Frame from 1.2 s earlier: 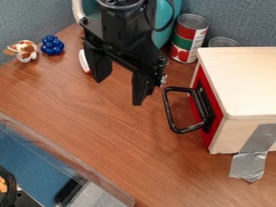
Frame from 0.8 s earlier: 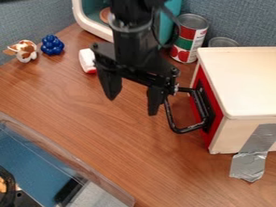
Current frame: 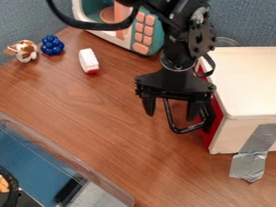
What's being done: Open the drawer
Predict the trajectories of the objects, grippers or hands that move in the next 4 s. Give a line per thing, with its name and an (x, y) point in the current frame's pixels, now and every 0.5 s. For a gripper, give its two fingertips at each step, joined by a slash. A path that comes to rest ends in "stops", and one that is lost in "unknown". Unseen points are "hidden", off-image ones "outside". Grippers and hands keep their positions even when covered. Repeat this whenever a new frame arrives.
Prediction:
wooden drawer with red front and black handle: (241, 106) (241, 106) (241, 106) (241, 106) (231, 106) (215, 105) (198, 106) (182, 107) (178, 109)
black robot gripper: (151, 116)/(190, 121) (147, 109)/(184, 112) (147, 113)/(180, 114) (154, 121)/(177, 120) (148, 118)/(161, 119) (134, 116)/(144, 118) (116, 116)/(127, 118) (99, 117)/(111, 119) (94, 121)/(106, 123)

